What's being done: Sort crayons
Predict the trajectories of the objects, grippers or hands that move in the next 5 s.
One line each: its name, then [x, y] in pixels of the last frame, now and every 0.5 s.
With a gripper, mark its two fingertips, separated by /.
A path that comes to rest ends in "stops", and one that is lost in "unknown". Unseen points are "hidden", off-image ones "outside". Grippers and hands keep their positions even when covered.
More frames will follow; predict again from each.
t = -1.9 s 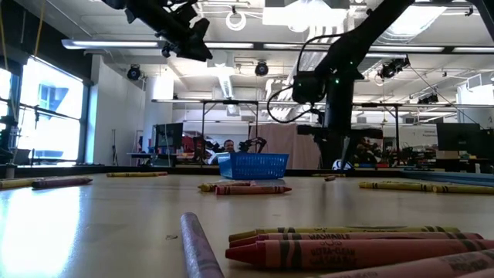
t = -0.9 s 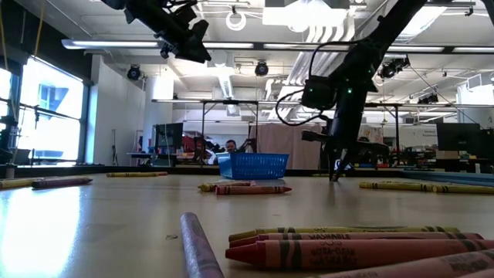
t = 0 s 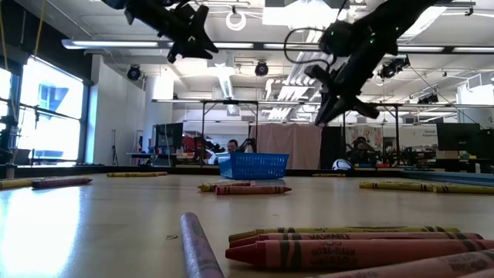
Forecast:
red crayon: [320, 124] [307, 91] [302, 59] [297, 50] [292, 38] [288, 26] [286, 18] [286, 17] [288, 16] [280, 28] [237, 20]
robot's left gripper: [214, 57]/[218, 51] [238, 24]/[241, 15] [259, 28]/[265, 18] [279, 35]/[284, 24] [277, 33]/[283, 22] [279, 25]/[286, 11] [281, 19]/[288, 4] [285, 13]/[288, 7] [287, 10]/[287, 10] [284, 16]/[285, 16] [228, 48]/[228, 48]
robot's right gripper: [317, 124]/[318, 125] [305, 89]/[306, 90] [302, 60]/[302, 61] [297, 51]/[297, 52] [290, 38]/[291, 39] [287, 28]/[288, 30] [285, 19]/[285, 20] [285, 18]/[285, 20] [285, 19]/[285, 21] [285, 20]/[288, 33] [304, 59]/[309, 70]

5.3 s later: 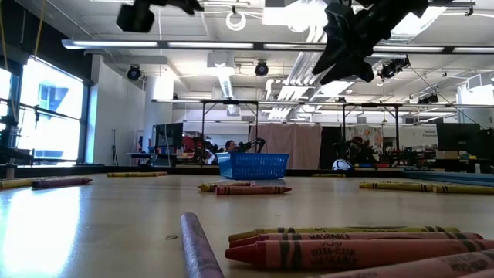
robot's left gripper: [192, 9]/[193, 9] outside outside outside outside outside [128, 118]/[132, 119] [191, 123]/[194, 121] [186, 126]/[188, 125] stops
robot's right gripper: [316, 76]/[321, 85] [356, 101]/[363, 108] [363, 106]/[369, 113] [353, 105]/[360, 111] [354, 105]/[360, 111] [353, 106]/[360, 112] [390, 129]/[398, 131] [407, 129]/[422, 130] [431, 154]/[454, 154] [436, 168]/[460, 168] [444, 193]/[469, 194]

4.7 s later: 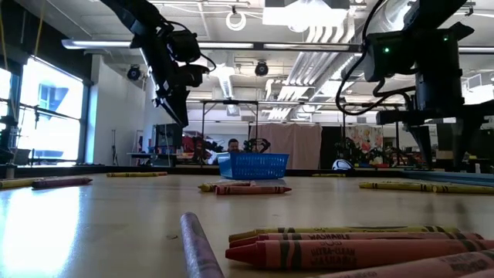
dark reddish crayon: hidden hidden [431, 177] [376, 113] [330, 47] [295, 20] [282, 19] [277, 17] [274, 16] [262, 29] hidden
robot's left gripper: [184, 126]/[185, 125] [183, 127]/[185, 125] [185, 126]/[187, 125] [235, 87]/[238, 83] [267, 23]/[269, 16] [272, 23]/[276, 10] [276, 18]/[279, 5] [276, 18]/[279, 5] [278, 12]/[279, 7] [275, 22]/[275, 22] [152, 29]/[152, 28]
robot's right gripper: [434, 168]/[457, 167] [446, 193]/[468, 194] [445, 190]/[448, 190] [373, 116]/[374, 116] [325, 33]/[326, 34] [287, 18]/[288, 20] [280, 18]/[281, 19] [275, 13]/[276, 14] [272, 14]/[272, 15] [285, 12]/[289, 21] [320, 14]/[325, 23]

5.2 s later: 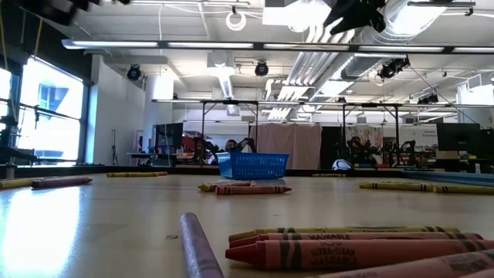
yellow crayon: [409, 185] [409, 185] [409, 185] [409, 185] [409, 185] [409, 185] [409, 185] [399, 178] [373, 161] [316, 99] [275, 38]
yellow crayon: [397, 186] [397, 186] [397, 186] [397, 186] [397, 186] [397, 186] [397, 186] [390, 187] [375, 189] [355, 190] [339, 192]
robot's left gripper: [83, 6]/[83, 5] outside outside [25, 67]/[39, 63] [138, 53]/[146, 49] [162, 53]/[168, 48] [175, 53]/[180, 49] [177, 54]/[182, 50] [176, 57]/[180, 53] [217, 45]/[219, 38] [262, 45]/[265, 38]
robot's right gripper: [325, 28]/[330, 35] [335, 46]/[340, 51] [338, 49]/[343, 53] [356, 66]/[363, 70] [391, 130]/[400, 131] [388, 155]/[399, 159] [405, 182]/[417, 184] [409, 191]/[416, 191] [389, 175]/[390, 175] [310, 102]/[311, 103] [275, 40]/[275, 41]

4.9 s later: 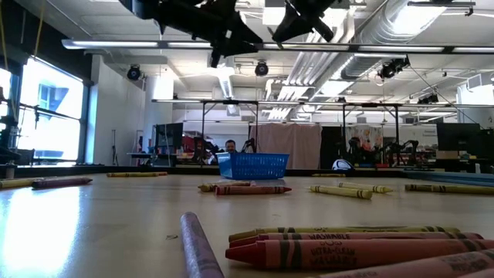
yellow crayon: [275, 38] [274, 39] [260, 46] [346, 43] [432, 41] hidden hidden hidden hidden hidden hidden
yellow crayon: [341, 192] [330, 192] stops
robot's left gripper: [259, 49]/[262, 42] [264, 41]/[267, 34] [266, 38]/[268, 30] [264, 41]/[267, 33] [257, 52]/[260, 45] [251, 58]/[253, 51] [248, 52]/[250, 45] stops
robot's right gripper: [276, 41]/[277, 42] [273, 41]/[274, 42] [260, 47]/[261, 47] [302, 77]/[303, 78] [438, 50]/[439, 51] outside outside outside outside outside [429, 103]/[444, 108]

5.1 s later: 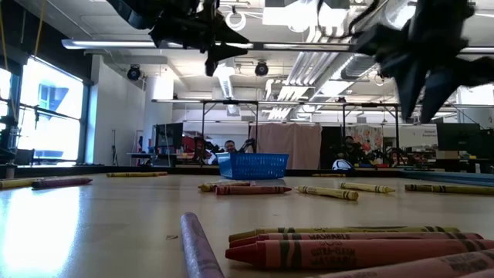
yellow crayon: [367, 188] [370, 188] [373, 188] [373, 165] [372, 74] hidden hidden hidden hidden hidden hidden
robot's right gripper: [407, 122]/[420, 126] [356, 170]/[368, 173] [364, 193]/[375, 195] [373, 184]/[375, 184] [391, 49]/[393, 51] outside outside outside outside [412, 152]/[422, 155] [326, 162]/[335, 167]

